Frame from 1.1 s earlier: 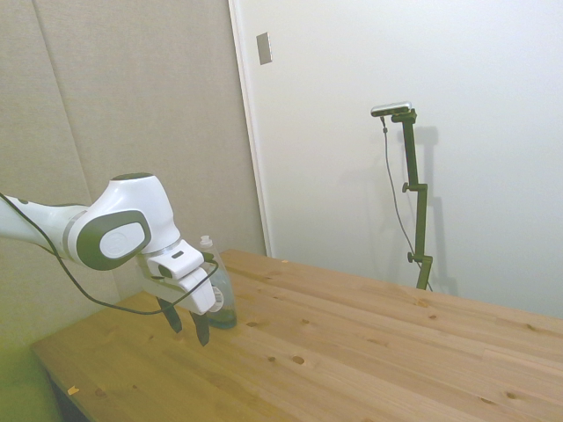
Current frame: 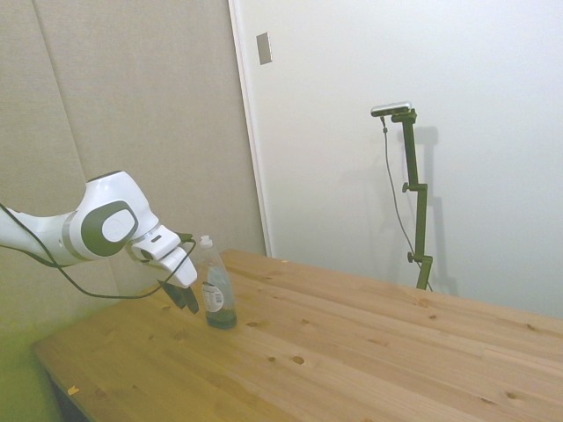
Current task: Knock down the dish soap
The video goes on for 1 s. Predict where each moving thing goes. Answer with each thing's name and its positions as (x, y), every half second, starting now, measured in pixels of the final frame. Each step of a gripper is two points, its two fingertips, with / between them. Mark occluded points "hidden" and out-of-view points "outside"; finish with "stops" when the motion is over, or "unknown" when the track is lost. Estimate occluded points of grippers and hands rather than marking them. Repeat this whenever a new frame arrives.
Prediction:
gripper: (197, 310)/(183, 304) (209, 295)/(203, 293) (231, 281)/(231, 281)

